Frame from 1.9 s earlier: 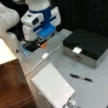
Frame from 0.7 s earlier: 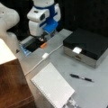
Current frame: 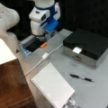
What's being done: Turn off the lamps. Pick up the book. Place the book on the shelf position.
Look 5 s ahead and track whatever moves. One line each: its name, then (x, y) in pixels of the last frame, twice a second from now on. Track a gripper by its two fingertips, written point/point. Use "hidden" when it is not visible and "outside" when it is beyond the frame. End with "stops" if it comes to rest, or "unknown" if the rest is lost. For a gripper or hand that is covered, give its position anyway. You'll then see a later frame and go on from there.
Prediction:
gripper: (44, 37)/(52, 29) (40, 37)/(49, 29) (37, 36)/(46, 29) (36, 37)/(45, 31) (37, 39)/(45, 33) (40, 38)/(43, 35) (41, 38)/(41, 38) (40, 38)/(40, 38) (42, 38)/(42, 38) (45, 41)/(45, 41) (48, 44)/(48, 44)

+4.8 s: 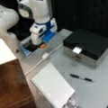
gripper: (47, 42)/(47, 42) (49, 45)/(49, 45) (48, 47)/(48, 47) (49, 49)/(49, 49) (49, 51)/(49, 51) (49, 53)/(49, 53) (51, 54)/(51, 54) (50, 52)/(50, 52) (48, 48)/(48, 48) (46, 44)/(46, 44) (43, 41)/(43, 41)

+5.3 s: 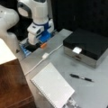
gripper: (43, 42)/(43, 42) (42, 47)/(42, 47) (43, 52)/(43, 52) (44, 52)/(44, 52) (47, 54)/(47, 54) (48, 55)/(48, 55) (49, 54)/(49, 54) (48, 53)/(48, 53) (46, 50)/(46, 50) (47, 46)/(47, 46) (49, 39)/(49, 39)

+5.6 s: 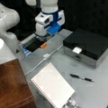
gripper: (52, 36)/(52, 36) (51, 37)/(54, 35) (50, 37)/(58, 31) (51, 37)/(60, 30) (51, 37)/(60, 30) (53, 43)/(62, 38) (58, 49)/(66, 43) (58, 54)/(66, 50) (61, 60)/(64, 60) (60, 60)/(62, 61) (59, 62)/(60, 63)

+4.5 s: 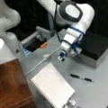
white spiral notebook: (53, 86) (53, 86) (53, 86) (53, 86) (53, 86) (53, 86) (53, 86) (53, 86) (54, 86) (54, 84) (54, 80)
gripper: (60, 60)/(62, 61) (59, 62)/(60, 63) (58, 64)/(58, 66) (57, 66)/(55, 69) (55, 66)/(53, 69) (55, 68)/(52, 72) (54, 68)/(51, 72) (53, 69)/(51, 72) (52, 70)/(52, 71) (52, 70)/(52, 71) (54, 65)/(53, 65)

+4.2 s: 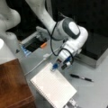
white spiral notebook: (54, 87) (54, 83) (54, 78) (54, 74) (51, 68) (46, 61) (43, 54) (39, 48) (32, 45) (22, 49) (14, 55)
gripper: (52, 71)/(52, 71) (53, 69)/(52, 69) (55, 63)/(54, 64) (55, 57)/(54, 58) (54, 51)/(53, 51) (50, 44)/(49, 44) (48, 37)/(48, 38) (45, 30)/(45, 31) (41, 28)/(40, 28) (28, 32)/(28, 32) (23, 35)/(22, 35)

